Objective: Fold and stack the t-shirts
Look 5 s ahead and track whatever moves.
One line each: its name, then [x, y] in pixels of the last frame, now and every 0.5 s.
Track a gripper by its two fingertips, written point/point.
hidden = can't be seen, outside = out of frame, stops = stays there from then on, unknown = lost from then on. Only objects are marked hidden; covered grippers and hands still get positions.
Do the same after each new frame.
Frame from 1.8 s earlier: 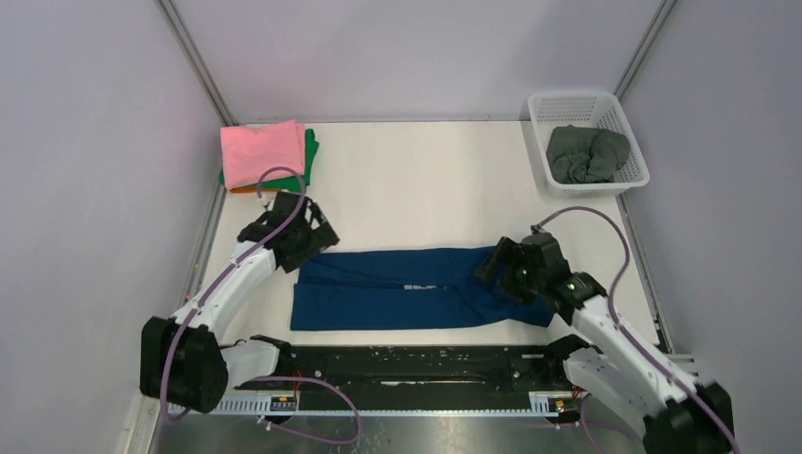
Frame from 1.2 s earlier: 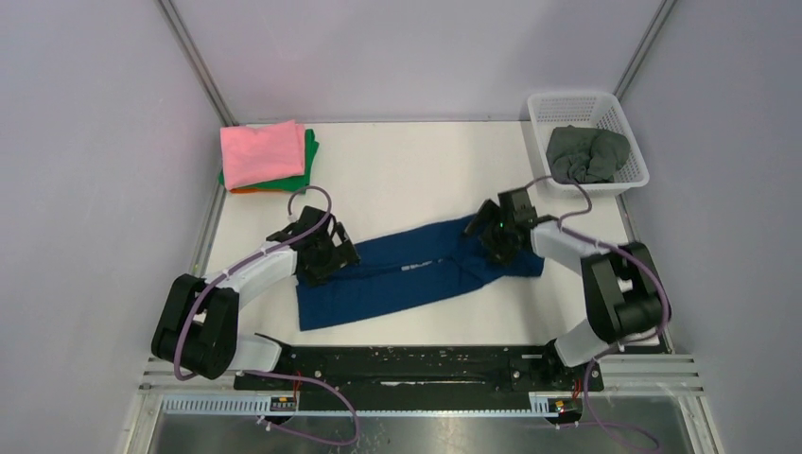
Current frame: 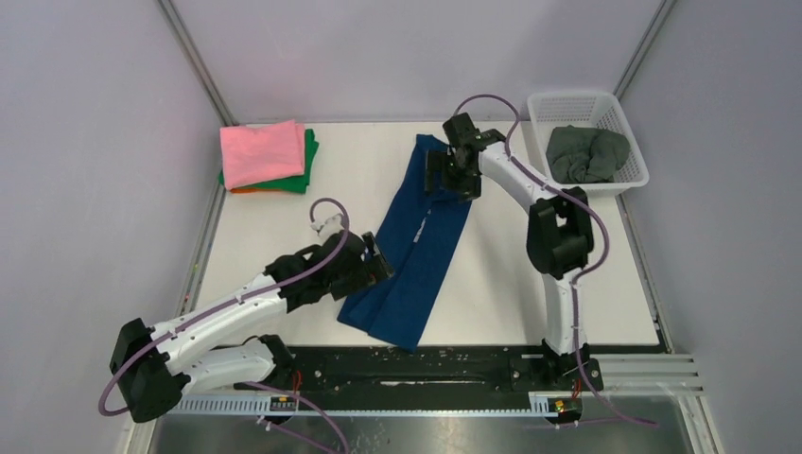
navy blue t-shirt: [414, 247] [423, 236] [432, 226] stops
robot's left gripper: [359, 285]/[391, 270] [322, 299]/[353, 281] [345, 299]/[375, 286] [374, 311]/[391, 307] [393, 309]/[394, 309] stops
robot's right gripper: [427, 198]/[458, 202] [411, 252]/[441, 254] [434, 215]/[463, 222] [448, 245]/[478, 254] [395, 277]/[424, 275] [372, 271]/[399, 275] [390, 271]/[420, 266] [393, 273]/[426, 265] [403, 281]/[434, 269] [434, 294]/[468, 282] [446, 303]/[477, 301]

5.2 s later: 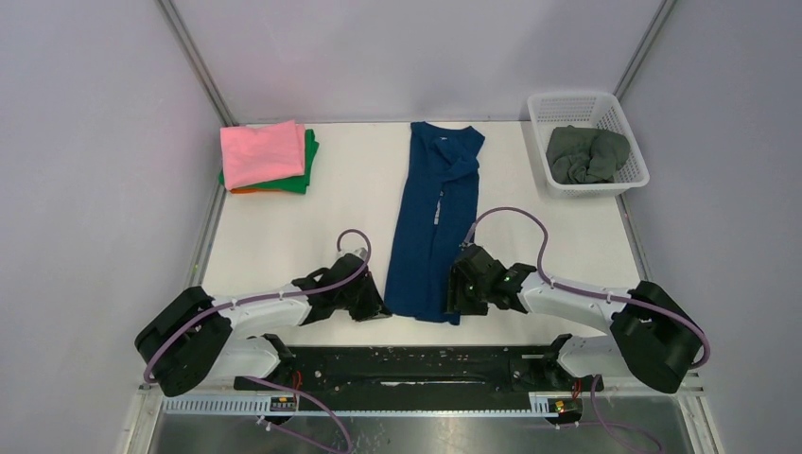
navy blue t-shirt: [435, 225] [434, 242] [435, 240] [436, 224] [437, 212] [437, 210] [437, 210] [434, 220] [432, 231] [428, 249] [425, 251]
robot's left gripper: [389, 313]/[390, 313] [386, 338]/[386, 338] [393, 338]/[394, 337] [406, 261]/[407, 260] [411, 215]/[411, 215] [408, 205]/[413, 204] [382, 205]/[414, 199] [376, 259]/[398, 253] [400, 257]/[401, 257] [385, 296]/[386, 296] [371, 270]/[372, 270]
robot's right gripper: [442, 310]/[458, 311] [456, 336]/[464, 337] [456, 338]/[458, 338] [452, 281]/[453, 281] [459, 236]/[460, 236] [459, 214]/[465, 216] [457, 198]/[483, 211] [460, 259]/[480, 269] [469, 268]/[470, 269] [454, 315]/[454, 315] [456, 310]/[456, 310]

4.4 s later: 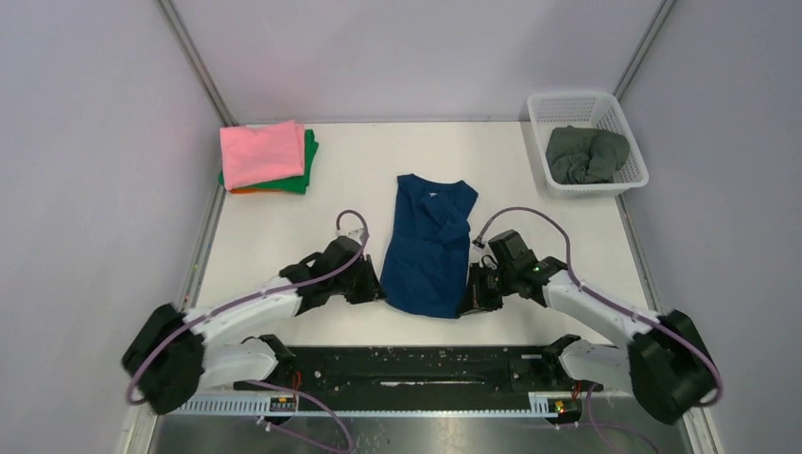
navy blue t-shirt: [429, 248] [425, 251] [422, 253] [422, 254] [430, 251] [430, 251] [425, 256] [417, 265] [416, 266] [419, 262] [374, 214]
robot's left gripper: [385, 295]/[386, 295] [371, 275]/[372, 275] [377, 234]/[378, 233] [394, 209]/[395, 209] [392, 203]/[417, 196] [396, 224]/[424, 216] [392, 255]/[418, 246] [380, 273]/[410, 266] [365, 265]/[393, 259] [392, 249]/[394, 249] [347, 197]/[349, 197]
robot's right gripper: [457, 311]/[457, 311] [455, 315]/[455, 315] [464, 273]/[464, 273] [471, 241]/[471, 241] [466, 225]/[489, 242] [457, 225]/[476, 239] [440, 227]/[460, 243] [450, 208]/[473, 220] [493, 238]/[522, 252] [496, 250]/[527, 262] [499, 248]/[530, 260]

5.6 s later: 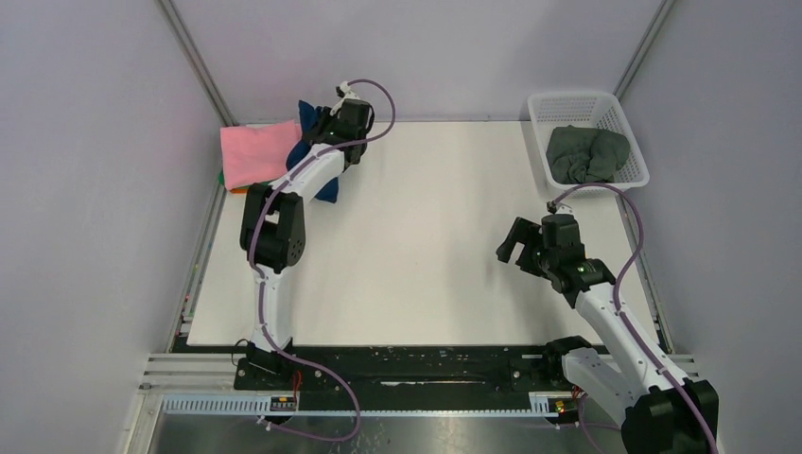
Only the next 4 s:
navy blue t-shirt: [316, 153] [300, 133] [286, 135] [274, 143] [265, 147] stops
robot's left gripper: [304, 137]/[306, 137] [288, 113]/[290, 114] [269, 113]/[271, 113] [251, 132]/[253, 132] [218, 124]/[244, 125] [244, 122]/[276, 122] [276, 169]/[314, 154] [289, 249]/[324, 236] [291, 247]/[325, 234]
robot's right gripper: [498, 250]/[529, 262] [498, 250]/[529, 262] [499, 251]/[531, 263] [504, 248]/[536, 260] [505, 249]/[537, 261] [507, 245]/[539, 257] [509, 247]/[541, 260] stops

